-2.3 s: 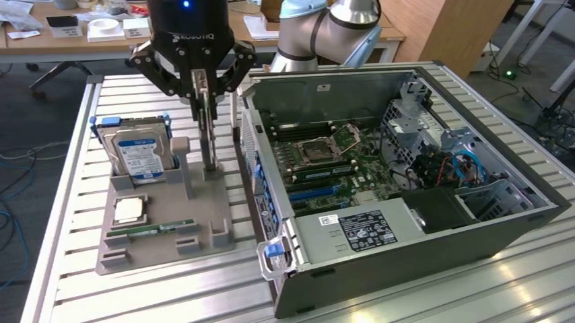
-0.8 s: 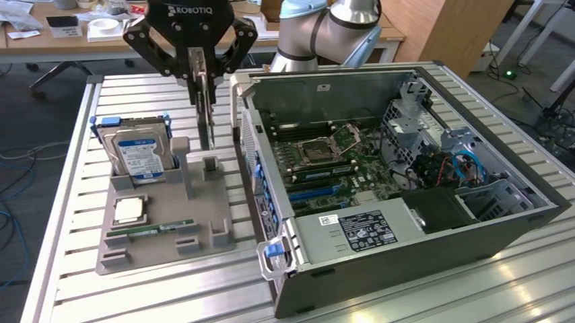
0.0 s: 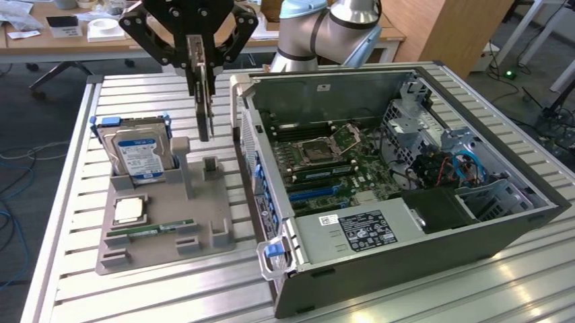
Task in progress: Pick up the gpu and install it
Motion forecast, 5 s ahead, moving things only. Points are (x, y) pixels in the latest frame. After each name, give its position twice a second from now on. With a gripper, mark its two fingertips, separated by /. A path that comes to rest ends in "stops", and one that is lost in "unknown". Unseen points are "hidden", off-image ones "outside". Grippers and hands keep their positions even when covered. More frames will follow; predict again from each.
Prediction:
graphics card: (201, 92) (201, 92) (202, 91) (209, 90) (220, 90) (233, 89) (246, 87) (257, 87) (267, 86) (276, 85) (285, 85)
gripper: (210, 94)/(195, 95) (210, 93)/(195, 94) (210, 93)/(196, 94) (216, 93)/(202, 93) (226, 92)/(212, 93) (237, 91)/(224, 92) (249, 90)/(236, 91) (260, 89)/(247, 90) (268, 88)/(256, 89) (277, 88)/(265, 88) (285, 87)/(273, 88)

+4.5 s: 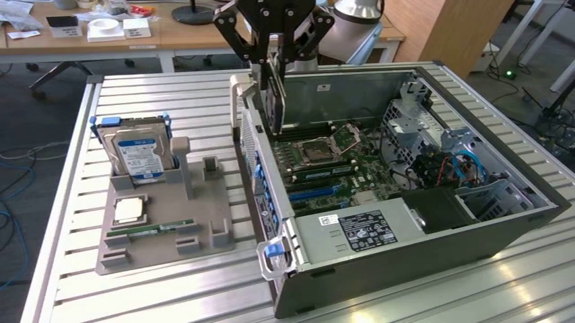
graphics card: (276, 85) (285, 85) (293, 84) (300, 84) (307, 83) (313, 83) (314, 83) (319, 82) (323, 82) (328, 82) (332, 82)
gripper: (277, 88)/(265, 88) (285, 87)/(273, 88) (293, 86)/(281, 87) (300, 86)/(288, 86) (307, 85)/(295, 86) (312, 85)/(301, 85) (313, 85)/(301, 85) (315, 85)/(303, 85) (321, 84)/(309, 85) (326, 84)/(314, 84) (330, 83)/(318, 84)

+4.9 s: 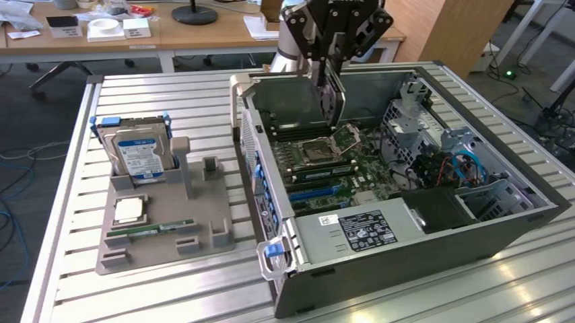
graphics card: (332, 82) (336, 81) (340, 81) (344, 81) (349, 81) (353, 80) (358, 80) (364, 79) (368, 79) (372, 79) (376, 78)
gripper: (329, 83)/(317, 84) (334, 83)/(322, 84) (338, 83)/(326, 83) (342, 82)/(331, 83) (347, 82)/(336, 83) (353, 82)/(342, 82) (359, 81)/(348, 82) (364, 81)/(353, 81) (369, 80)/(358, 81) (373, 80)/(362, 81) (376, 80)/(365, 81)

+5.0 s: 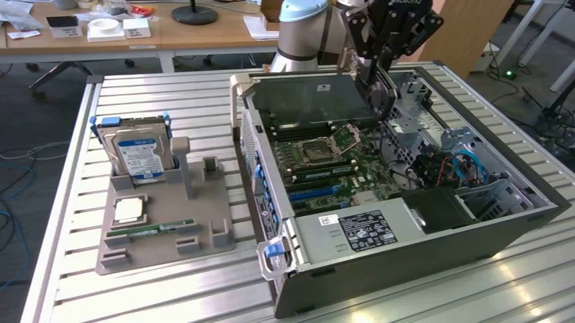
graphics card: (376, 78) (376, 78) (376, 78) (376, 78) (379, 78) (383, 78) (388, 78) (393, 77) (397, 77) stops
gripper: (376, 80)/(365, 81) (377, 80)/(367, 80) (377, 80)/(367, 80) (377, 80)/(367, 80) (380, 80)/(369, 80) (385, 80)/(375, 80) (391, 80)/(381, 80) (397, 79)/(387, 80) (402, 79)/(392, 80) (406, 79)/(396, 79) (407, 79)/(397, 79)

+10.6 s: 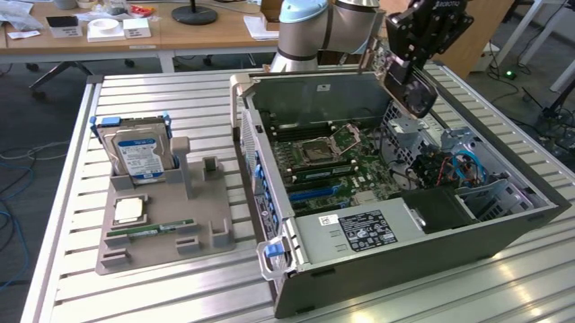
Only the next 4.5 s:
graphics card: (402, 77) (401, 77) (400, 77) (398, 77) (396, 77) (395, 78) (393, 78) stops

